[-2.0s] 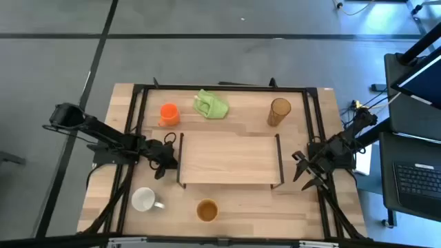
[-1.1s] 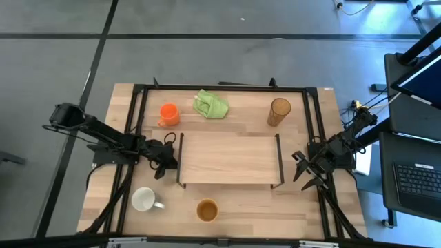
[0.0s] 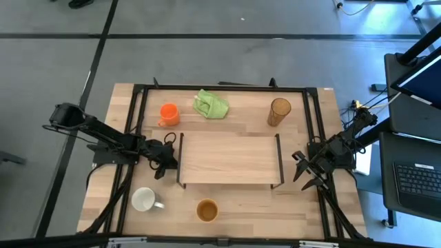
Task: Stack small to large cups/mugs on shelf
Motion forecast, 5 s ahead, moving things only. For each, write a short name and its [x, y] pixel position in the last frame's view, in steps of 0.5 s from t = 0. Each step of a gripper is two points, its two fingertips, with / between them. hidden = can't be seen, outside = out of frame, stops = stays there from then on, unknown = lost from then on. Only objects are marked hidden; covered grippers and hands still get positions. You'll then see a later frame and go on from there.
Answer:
robot's left gripper: [180, 166]/[179, 169] [180, 166]/[179, 169] [180, 166]/[179, 169] [183, 161]/[183, 164] [185, 155]/[185, 158] [186, 153]/[186, 156] [186, 153]/[186, 156] [185, 159]/[185, 161] [175, 157]/[175, 160] [155, 157]/[156, 159] [150, 150]/[151, 152]

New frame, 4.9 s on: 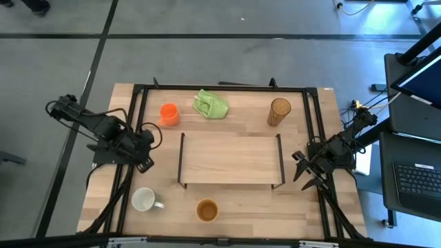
orange mug: [169, 114] [169, 114] [169, 114] [169, 114] [169, 114] [169, 114] [169, 114] [169, 114] [171, 114] [169, 111] [181, 110]
robot's left gripper: [147, 158]/[149, 160] [160, 130]/[161, 132] [169, 118]/[169, 120] [163, 107]/[163, 110] [160, 101]/[162, 105] [162, 102]/[165, 106] [164, 104]/[167, 107] [163, 105]/[166, 108] [164, 107]/[165, 107] [163, 107]/[163, 107] [172, 99]/[172, 99]

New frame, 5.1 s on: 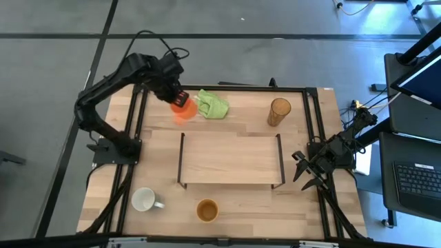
orange mug: [184, 110] [195, 139] [205, 160] [207, 165] [203, 163] [200, 161] stops
robot's left gripper: [177, 102]/[177, 102] [187, 132]/[187, 132] [197, 158]/[197, 158] [192, 156]/[192, 156] [190, 156]/[190, 156] [190, 153]/[190, 153] [188, 154]/[191, 154] [194, 148]/[198, 149] [198, 141]/[201, 142] stops
robot's right gripper: [302, 190]/[294, 182] [302, 190]/[294, 182] [302, 190]/[294, 182] [302, 190]/[294, 182] [302, 190]/[294, 182] [302, 190]/[294, 182] [302, 190]/[294, 182] [302, 190]/[294, 182] [317, 182]/[309, 172] [345, 155]/[334, 145] [319, 132]/[311, 124]

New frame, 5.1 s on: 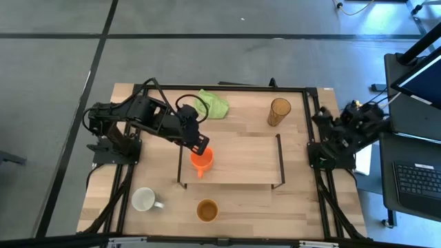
robot's left gripper: [198, 139]/[201, 141] [194, 150]/[196, 152] [188, 164]/[189, 168] [184, 173]/[184, 176] [182, 176]/[182, 180] [173, 189]/[173, 193] [156, 207]/[154, 211] [140, 219]/[137, 224] [148, 214]/[146, 219] [118, 218]/[117, 223] [125, 214]/[124, 222]
robot's right gripper: [317, 127]/[311, 119] [303, 126]/[301, 115] [280, 170]/[275, 157] [257, 176]/[255, 164] [241, 181]/[240, 167] [234, 194]/[233, 180] [220, 205]/[223, 192] [217, 220]/[220, 208] [225, 247]/[229, 236] outside/[224, 247] outside/[222, 243]

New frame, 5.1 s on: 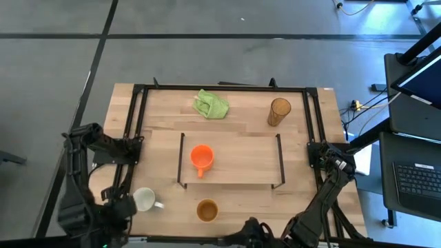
blue and white mug: [145, 200] [145, 200] [146, 201] [147, 203] [148, 205] [148, 205] [148, 205] [148, 205] [155, 205] [162, 205] [174, 204]
robot's left gripper: [129, 212]/[131, 220] [134, 185]/[139, 190] [130, 181]/[134, 184] [134, 192]/[139, 195] [133, 193]/[138, 196] [131, 200]/[136, 203] [134, 201]/[139, 205] [138, 201]/[143, 204] [141, 204]/[141, 204] [146, 203]/[146, 204] [168, 191]/[168, 192]
robot's right gripper: outside/[222, 238] [240, 236]/[245, 222] [244, 215]/[250, 204] [240, 209]/[247, 199] [239, 209]/[246, 199] [239, 207]/[246, 197] [238, 207]/[244, 197] [238, 206]/[244, 197] [237, 205]/[244, 196] [237, 210]/[244, 200] [250, 216]/[256, 209]

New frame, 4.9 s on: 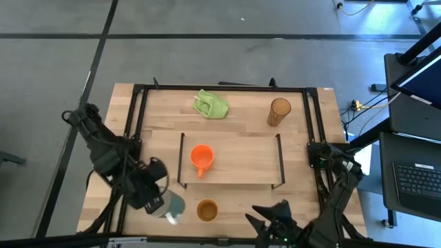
blue and white mug: [167, 205] [189, 207] [203, 200] [218, 183] [217, 176] [222, 172] [226, 168] [227, 159] stops
robot's left gripper: [161, 192]/[161, 193] [188, 193]/[188, 194] [201, 184]/[201, 185] [217, 168]/[217, 169] [214, 159]/[213, 160] [223, 157]/[223, 158] [226, 152]/[226, 153] [228, 143]/[227, 144] stops
robot's right gripper: [246, 214]/[253, 207] [248, 215]/[253, 209] [245, 206]/[249, 200] [243, 202]/[247, 195] [241, 197]/[246, 189] [239, 191]/[245, 184] [234, 186]/[241, 179] [233, 186]/[240, 179] [233, 185]/[240, 179] [235, 171]/[243, 167] [242, 158]/[243, 158]

